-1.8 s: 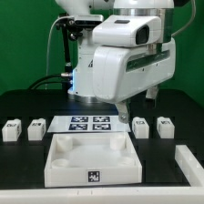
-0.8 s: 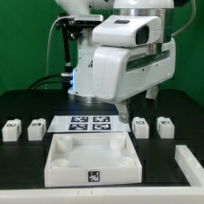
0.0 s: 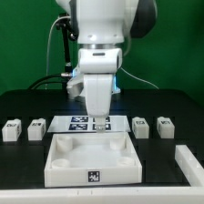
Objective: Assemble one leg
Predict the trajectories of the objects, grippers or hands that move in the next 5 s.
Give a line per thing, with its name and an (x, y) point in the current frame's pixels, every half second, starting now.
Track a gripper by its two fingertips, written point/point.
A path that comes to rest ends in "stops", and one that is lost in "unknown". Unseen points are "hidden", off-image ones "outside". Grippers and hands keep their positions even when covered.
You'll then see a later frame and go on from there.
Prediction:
white square tabletop: (93, 159) (93, 159) (92, 160) (94, 161) (112, 165) (126, 167) (139, 169) (144, 170) stops
gripper: (102, 130)/(104, 120) (101, 149)/(99, 138) (100, 146)/(99, 142) (100, 144)/(99, 143) (109, 145)/(108, 144) (141, 153)/(140, 152) (144, 153)/(143, 152) (145, 160)/(141, 147) (145, 161)/(140, 146) (146, 146)/(144, 133) (160, 122)/(174, 114)

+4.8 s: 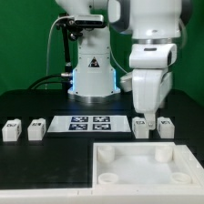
white table leg: (166, 127) (166, 127) (166, 127) (166, 127) (166, 127) (166, 127) (166, 127) (169, 127) (169, 125) (166, 114) (165, 105)
gripper: (153, 127)/(158, 117) (158, 122)/(179, 115) (161, 125)/(191, 122) (159, 122)/(188, 120) (159, 121)/(187, 120) (160, 126)/(188, 125) (156, 129)/(183, 129) (164, 129)/(176, 129) (164, 129)/(176, 128) (157, 104)/(170, 102) (156, 101)/(171, 99)

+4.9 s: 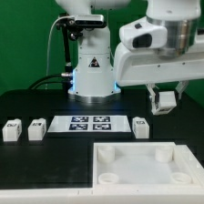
white table leg: (164, 103) (169, 112) (174, 122) (179, 131) (182, 145) (181, 149) (180, 152) (178, 154) stops
gripper: (158, 101)/(173, 99) (156, 91)/(174, 89) (151, 96)/(169, 94) (169, 118)/(188, 116) (172, 132)/(191, 130) (173, 142)/(192, 140) (172, 142)/(191, 140) (161, 145)/(202, 141) (160, 145)/(202, 141) (150, 136)/(194, 130) (153, 140)/(196, 132)

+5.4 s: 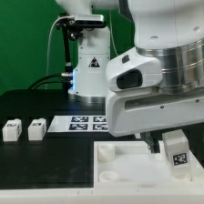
white table leg: (177, 154) (180, 154) (182, 155) (185, 155) (186, 155) (186, 155) (183, 155) (182, 156) stops
gripper: (160, 151)/(202, 143) (169, 147)/(190, 147) (186, 141)/(200, 148) (185, 143)/(195, 151) (169, 143)/outside (159, 146)/(202, 146) (173, 146)/(193, 148) (175, 146)/(188, 153) (175, 143)/(190, 157) (165, 146)/(202, 154) (160, 151)/(202, 146)

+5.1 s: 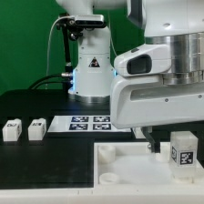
white table leg: (183, 157) (181, 157) (183, 158) (183, 158) (183, 158) (184, 159) (186, 159) (186, 159) (186, 159) (185, 159) (187, 160)
gripper: (160, 151)/(202, 146) (171, 149)/(191, 150) (172, 146)/(182, 154) (175, 145)/(181, 153) (166, 142)/(201, 154) (168, 145)/outside (178, 145)/(199, 148) (180, 144)/(189, 151) (183, 144)/(195, 150) (169, 144)/outside (161, 150)/outside

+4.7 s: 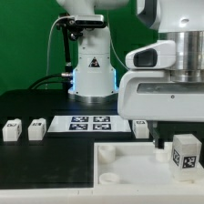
white square tabletop: (145, 170) (145, 166) (145, 162) (145, 161) (144, 164) (143, 167) (142, 167) (142, 167) (142, 167) (142, 168) (144, 169)
white table leg: (185, 159) (188, 160) (191, 160) (190, 160) (186, 158) (181, 156) (180, 155) (180, 155) (178, 155) (177, 155) (180, 158)
gripper: (165, 148)/outside (170, 150)/(194, 149) (172, 147)/(190, 152) (189, 151)/(189, 151) (191, 150)/(191, 150) (175, 141)/outside (162, 143)/outside (163, 149)/(200, 143) (155, 150)/(192, 143) (162, 147)/(186, 146) (165, 145)/(185, 149)

